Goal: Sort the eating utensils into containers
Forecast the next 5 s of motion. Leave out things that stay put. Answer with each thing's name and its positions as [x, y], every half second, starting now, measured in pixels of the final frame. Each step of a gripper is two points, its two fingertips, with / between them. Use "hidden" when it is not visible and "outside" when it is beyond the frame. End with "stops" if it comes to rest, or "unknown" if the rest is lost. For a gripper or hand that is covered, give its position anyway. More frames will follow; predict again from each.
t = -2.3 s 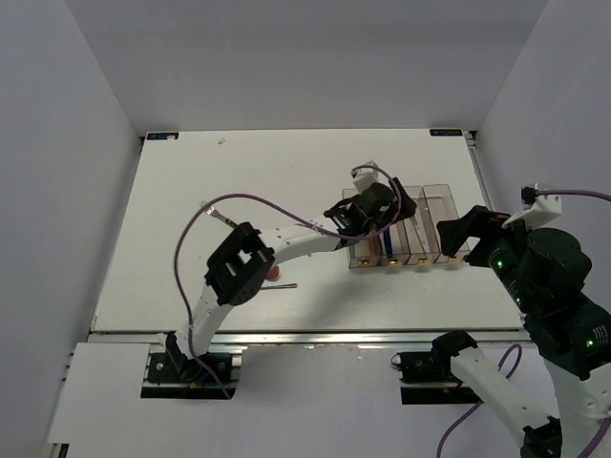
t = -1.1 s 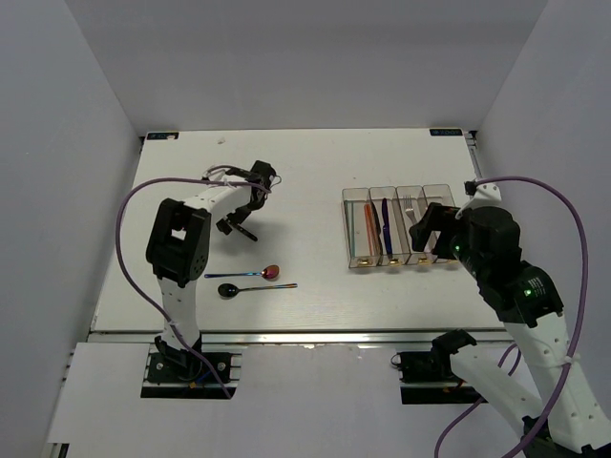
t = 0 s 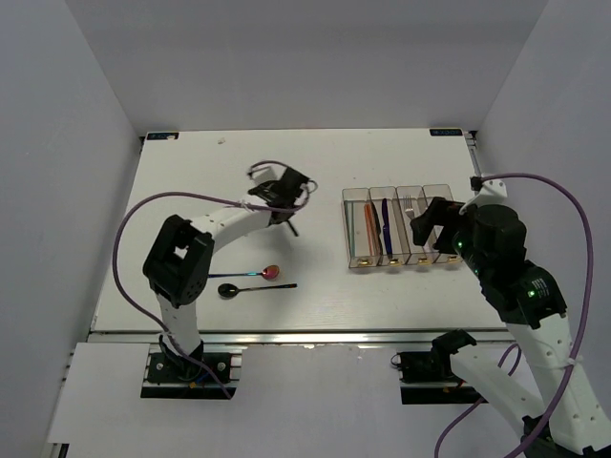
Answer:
dark-handled metal fork: [280, 207] [384, 201] [412, 206] [418, 214] [414, 227] stops
black spoon: [257, 289] [257, 289] [257, 289] [257, 289] [257, 289] [257, 289] [257, 289] [257, 289] [256, 290] [255, 293] [283, 251]
robot's left gripper: [282, 211]/[282, 211] [395, 198]/[396, 198] [414, 214]/[414, 213] [415, 214]/[425, 210] [392, 213]/[419, 204] [222, 209]/[251, 191] [113, 248]/[140, 217] [122, 260]/[151, 233] [124, 256]/[154, 230] stops
robot's right gripper: [413, 220]/[447, 223] [436, 212]/[472, 219] [440, 217]/[476, 225] [439, 220]/[476, 228] [435, 217]/[471, 223] [373, 232]/[402, 228] [260, 305]/[263, 286] [255, 302]/[255, 285] [256, 297]/[255, 285] [250, 296]/[250, 296] [253, 252]/[253, 252]

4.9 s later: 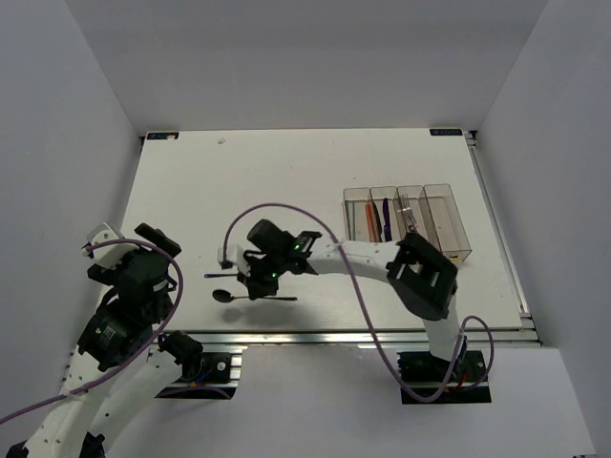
black spoon: [254, 297] [357, 192] [437, 203] [443, 225] [437, 228] stops
robot's left gripper: [127, 254]/[157, 229] [128, 254]/[159, 229] [139, 249]/[172, 228] [144, 248]/[177, 228] [146, 247]/[179, 228] [211, 245]/[236, 222] [238, 272]/[247, 246] [249, 277]/[254, 256] [250, 283]/[255, 266] [256, 278]/[257, 273] [262, 275]/[264, 265]
robot's right gripper: [250, 296]/[250, 296] [369, 179]/[369, 179] [440, 202]/[440, 202] [450, 216]/[450, 216] [433, 205]/[463, 203] [421, 166]/[456, 168] [406, 185]/[438, 186] [403, 188]/[435, 189] [404, 188]/[436, 189] [406, 186]/[438, 187] [409, 185]/[442, 186]

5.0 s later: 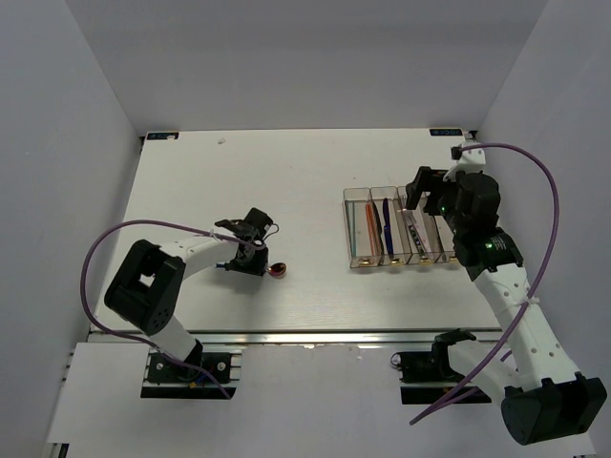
iridescent spoon with red bowl: [251, 268] [244, 272] [236, 279] [236, 278] [242, 272] [238, 268] [241, 260] [280, 246] [298, 238] [304, 237] [343, 210]
robot's left gripper: [262, 275]/[264, 266] [240, 280]/[247, 268] [236, 280]/[246, 268] [238, 288]/[244, 277] [251, 276]/[252, 274] [244, 273]/[244, 273] [243, 268]/[243, 268] [280, 252]/[280, 252] [303, 247]/[303, 247] [309, 246]/[309, 246] [290, 251]/[316, 242]
robot's right gripper: [409, 185]/[442, 186] [412, 185]/[445, 186] [412, 184]/[446, 185] [410, 184]/[443, 184] [410, 184]/[443, 185] [403, 187]/[435, 186] [384, 194]/[411, 192] [321, 219]/[336, 218] [297, 223]/[314, 223] [295, 223]/[302, 223] [315, 207]/[315, 207]

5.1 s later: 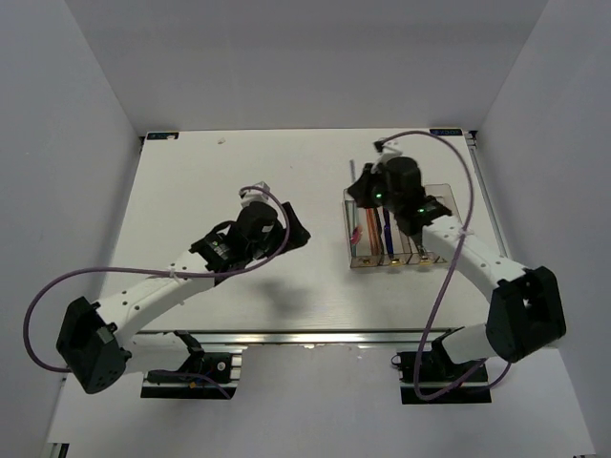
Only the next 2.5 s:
iridescent spoon with red bowl: [354, 202] [445, 211] [450, 217] [448, 226] stops
robot's left gripper: [280, 243]/[308, 234] [240, 240]/[273, 240] [250, 250]/[281, 256] [247, 247]/[278, 253] [183, 203]/[217, 190] [120, 217]/[154, 194]
robot's right gripper: [350, 189]/[350, 189] [448, 192]/[448, 192] [449, 192]/[449, 192] [436, 190]/[466, 192] [437, 175]/[471, 178] [448, 223]/[487, 223]

